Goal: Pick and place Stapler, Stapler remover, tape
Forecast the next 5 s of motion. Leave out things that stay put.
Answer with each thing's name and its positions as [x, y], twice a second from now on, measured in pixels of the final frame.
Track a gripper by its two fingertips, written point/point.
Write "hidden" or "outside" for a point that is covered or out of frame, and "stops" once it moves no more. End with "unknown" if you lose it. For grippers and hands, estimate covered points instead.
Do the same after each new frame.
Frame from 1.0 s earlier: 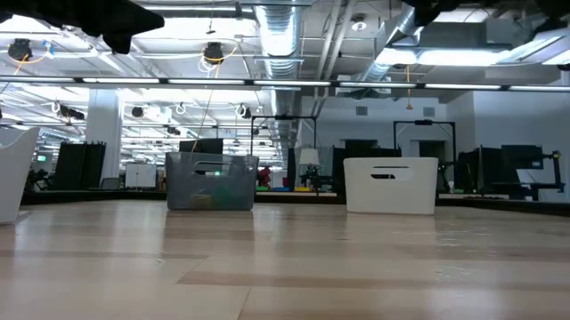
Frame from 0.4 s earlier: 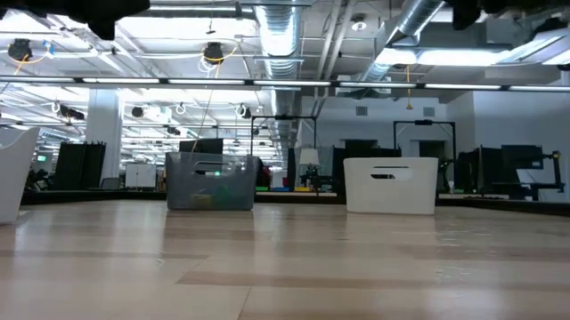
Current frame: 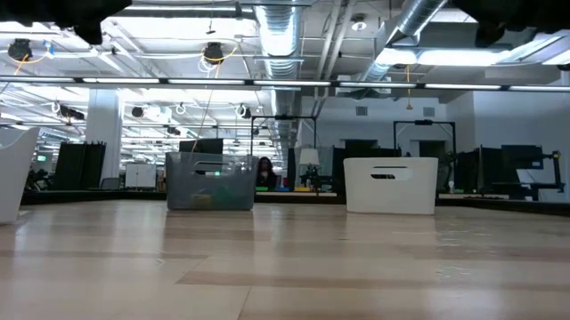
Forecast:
robot's left gripper: outside [129, 2]/[129, 2] [131, 34]/[131, 34] [110, 26]/[110, 25] [110, 21]/[110, 21] [110, 16]/[110, 15] [110, 13]/[110, 13] [110, 14]/[110, 14] [60, 20]/[60, 20] [55, 55]/[54, 54] [54, 78]/[52, 78]
robot's right gripper: outside [468, 10]/[468, 10] [459, 40]/[459, 40] [477, 26]/[477, 26] [475, 29]/[475, 29] [476, 63]/[476, 63] [481, 71]/[481, 71] stops

